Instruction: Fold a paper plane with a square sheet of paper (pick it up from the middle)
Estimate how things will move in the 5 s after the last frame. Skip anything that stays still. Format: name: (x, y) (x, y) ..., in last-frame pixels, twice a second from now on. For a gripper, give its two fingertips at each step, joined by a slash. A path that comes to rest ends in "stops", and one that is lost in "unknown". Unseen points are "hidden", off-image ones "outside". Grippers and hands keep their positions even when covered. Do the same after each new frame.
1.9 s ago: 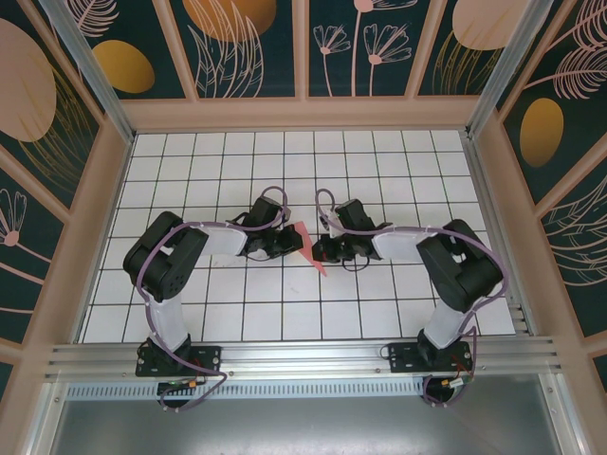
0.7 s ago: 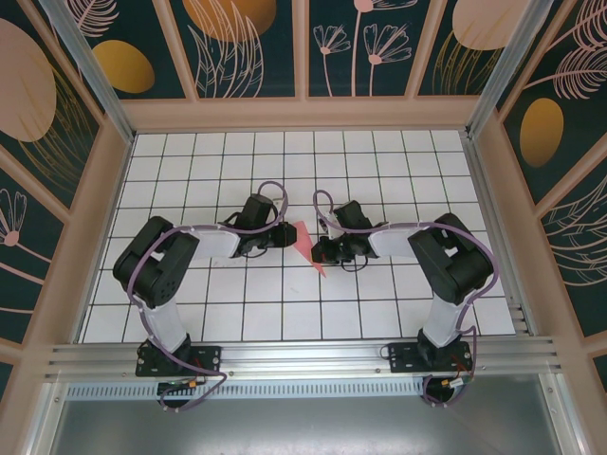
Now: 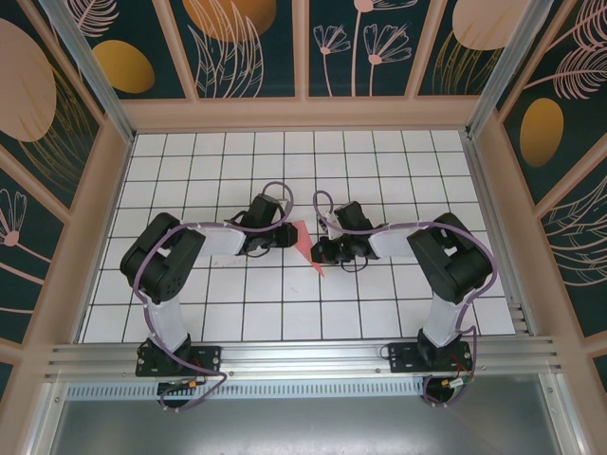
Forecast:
robot's left gripper: (290, 235)/(294, 235) (277, 225)/(281, 225) (271, 216)/(276, 215) (291, 237)/(292, 237) (292, 234)/(293, 234) (292, 234)/(293, 234) (293, 233)/(293, 233) (287, 228)/(295, 226) (289, 225)/(308, 221) (291, 233)/(302, 232) (289, 234)/(290, 234)
robot's right gripper: (312, 259)/(312, 259) (312, 259)/(312, 259) (311, 258)/(312, 258) (311, 258)/(311, 258) (300, 245)/(300, 245) (299, 248)/(300, 248) (317, 273)/(317, 273) (325, 240)/(331, 240) (349, 221)/(372, 228) (356, 219)/(379, 227) (356, 219)/(379, 227)

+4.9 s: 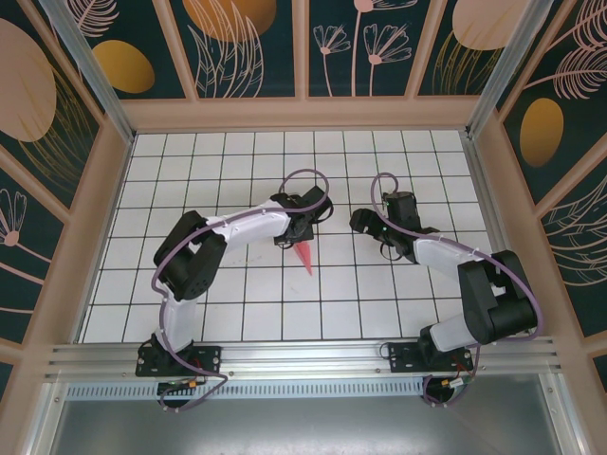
pink folded paper plane: (301, 242) (310, 228) (318, 234) (321, 240) (314, 245) (315, 245) stops
robot's left gripper: (290, 234)/(291, 234) (296, 220)/(297, 219) (316, 222)/(317, 222) (307, 237)/(308, 236) (304, 240)/(305, 240) (302, 240)/(303, 240) (302, 241)/(302, 241) (302, 242)/(302, 241) (302, 242)/(303, 241) (304, 243)/(305, 243) (295, 244)/(303, 240)
robot's right gripper: (356, 219)/(379, 227) (356, 219)/(376, 227) (344, 224)/(356, 230) (333, 235)/(342, 239) (315, 236)/(323, 238) (317, 239)/(326, 242) (312, 247)/(324, 250) (315, 247)/(330, 250) (311, 252)/(324, 256) (310, 255)/(322, 257) (320, 254)/(320, 254)

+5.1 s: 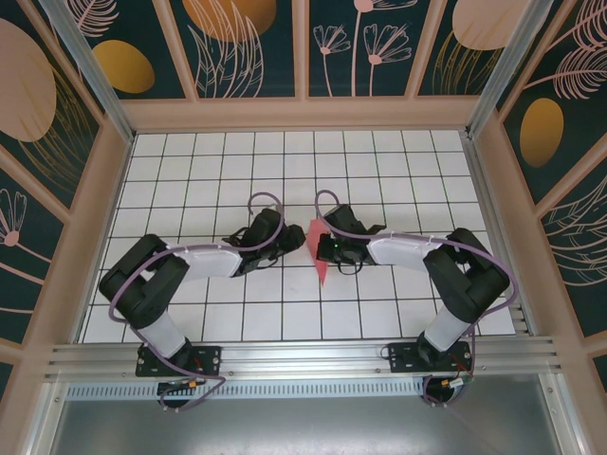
pink folded paper plane: (319, 247) (319, 245) (318, 243) (324, 242) (327, 242) (327, 234) (328, 211) (329, 196) stops
robot's left gripper: (290, 240)/(301, 235) (259, 241)/(285, 228) (253, 244)/(281, 230) (250, 244)/(278, 231) (250, 245)/(278, 231) (248, 246)/(276, 232) (235, 238)/(264, 224) (236, 234)/(265, 221) (210, 194)/(240, 179) (142, 222)/(173, 202) (146, 223)/(180, 210)
robot's right gripper: (322, 253)/(322, 253) (324, 247)/(326, 247) (317, 247)/(321, 248) (328, 245)/(329, 245) (327, 247)/(330, 247) (326, 246)/(327, 246) (332, 204)/(333, 204) (329, 202)/(333, 202) (336, 159)/(365, 164) (426, 198)/(457, 215) (422, 209)/(454, 221)

